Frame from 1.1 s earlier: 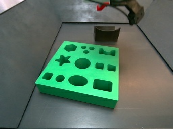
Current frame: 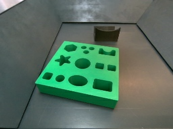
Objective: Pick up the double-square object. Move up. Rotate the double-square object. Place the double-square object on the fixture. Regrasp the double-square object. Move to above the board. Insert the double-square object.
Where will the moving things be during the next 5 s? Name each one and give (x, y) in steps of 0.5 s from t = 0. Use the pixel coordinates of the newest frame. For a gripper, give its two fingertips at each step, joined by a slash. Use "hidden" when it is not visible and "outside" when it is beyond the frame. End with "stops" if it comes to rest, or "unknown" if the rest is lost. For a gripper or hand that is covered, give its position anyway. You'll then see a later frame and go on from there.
red double-square peg: hidden hidden hidden hidden (92, 1) (95, 8) (97, 16) (98, 21) (100, 27) (104, 33) (106, 41)
gripper: outside outside outside outside outside (99, 7)/(85, 3) (96, 20)/(87, 14) (92, 26)/(88, 19) (89, 31)/(90, 25) (93, 36)/(94, 29) (100, 45)/(101, 38)

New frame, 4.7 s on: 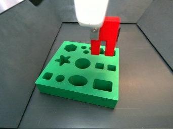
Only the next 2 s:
red double-square peg: (105, 36) (107, 45) (109, 54) (108, 56) (110, 61)
gripper: (95, 40)/(97, 33) (103, 49)/(103, 42) (101, 57)/(101, 49) (99, 57)/(100, 50) (102, 63)/(103, 56)

